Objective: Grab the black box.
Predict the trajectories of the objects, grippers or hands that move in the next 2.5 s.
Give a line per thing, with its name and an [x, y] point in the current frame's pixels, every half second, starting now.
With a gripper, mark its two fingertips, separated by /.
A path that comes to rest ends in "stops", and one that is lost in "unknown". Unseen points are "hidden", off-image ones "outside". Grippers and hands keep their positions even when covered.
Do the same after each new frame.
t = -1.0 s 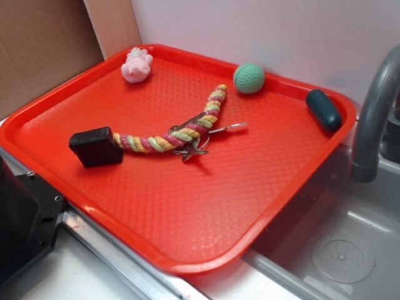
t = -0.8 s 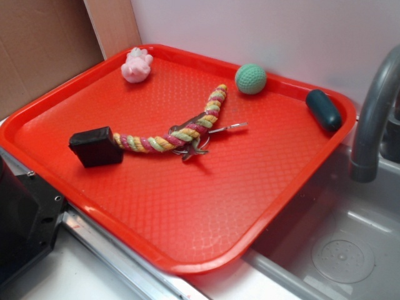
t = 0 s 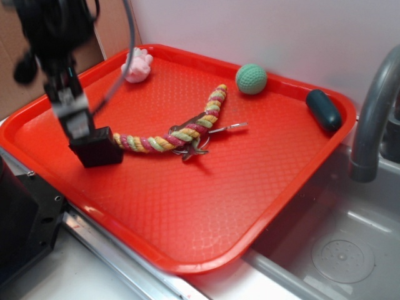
black box: [96, 147] [99, 143] [99, 144] [99, 144] [94, 136] [79, 116]
robot's right gripper: [83, 102]/[95, 131] [106, 143]/[116, 175] [82, 112]/[92, 144] [85, 108]/[93, 137] [111, 139]/[118, 163] [102, 131]/[109, 148]

